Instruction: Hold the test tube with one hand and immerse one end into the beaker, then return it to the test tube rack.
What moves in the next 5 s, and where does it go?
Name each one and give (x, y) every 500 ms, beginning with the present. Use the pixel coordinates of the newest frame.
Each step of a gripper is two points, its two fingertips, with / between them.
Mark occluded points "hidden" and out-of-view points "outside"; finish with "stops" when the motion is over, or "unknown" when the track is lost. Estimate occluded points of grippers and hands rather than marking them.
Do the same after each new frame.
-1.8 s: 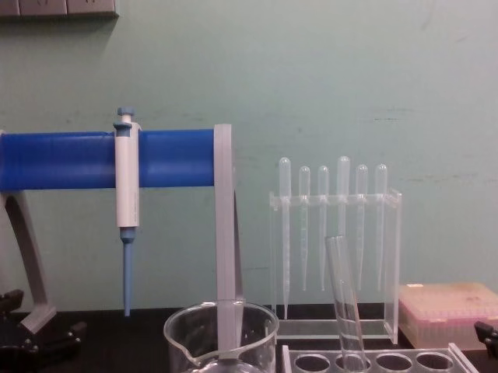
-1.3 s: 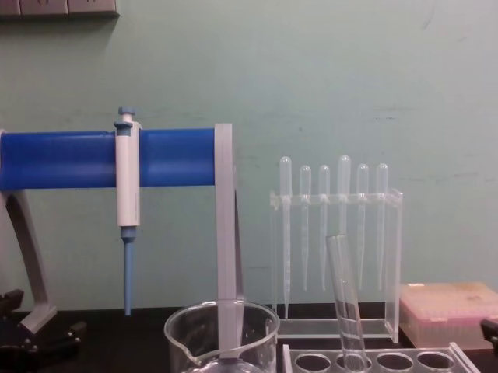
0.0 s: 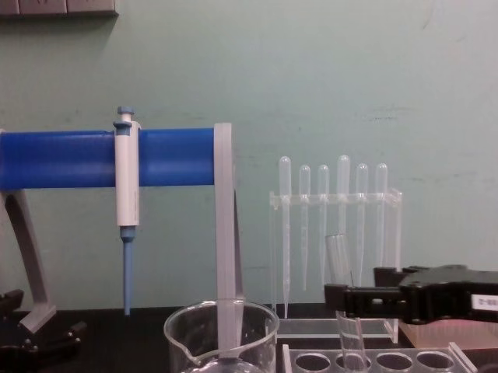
glass test tube: (351, 336) (351, 336) (352, 332) (354, 325) (354, 257) (352, 220) stops
robot's right gripper: (334, 300)/(381, 278) (304, 294)/(349, 276) (307, 296)/(333, 286) (322, 283)/(333, 279) (320, 192)/(332, 188) (320, 167)/(332, 163) stops

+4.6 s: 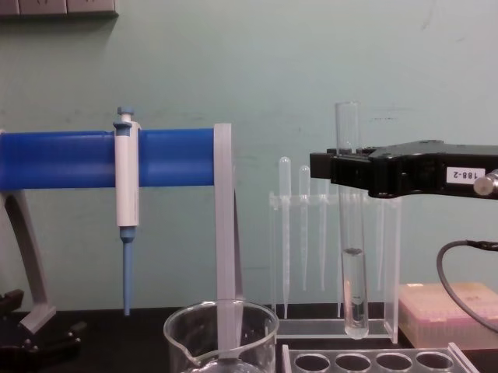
glass test tube: (352, 221) (352, 221) (352, 221) (352, 221) (351, 219) (331, 210) (250, 190) (223, 232) (209, 279) (215, 298) (218, 304)
robot's right gripper: (319, 168)/(331, 163) (319, 168)/(331, 163) (319, 168)/(331, 163) (319, 168)/(331, 163) (319, 168)/(331, 163) (300, 155)/(313, 151) (221, 139)/(234, 136) (196, 186)/(210, 182) (183, 233)/(197, 227) (187, 255)/(201, 249) (191, 266)/(205, 259)

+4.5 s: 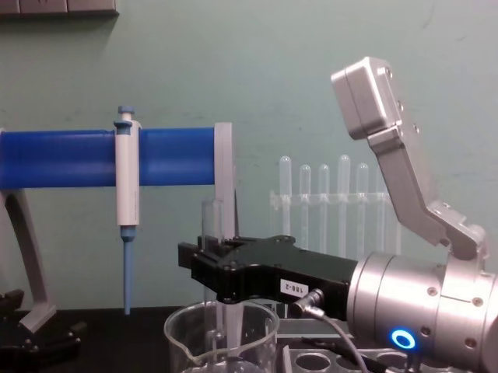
glass test tube: (215, 298) (218, 304) (220, 308) stops
robot's right gripper: (187, 255)/(201, 249) (191, 266)/(205, 259) stops

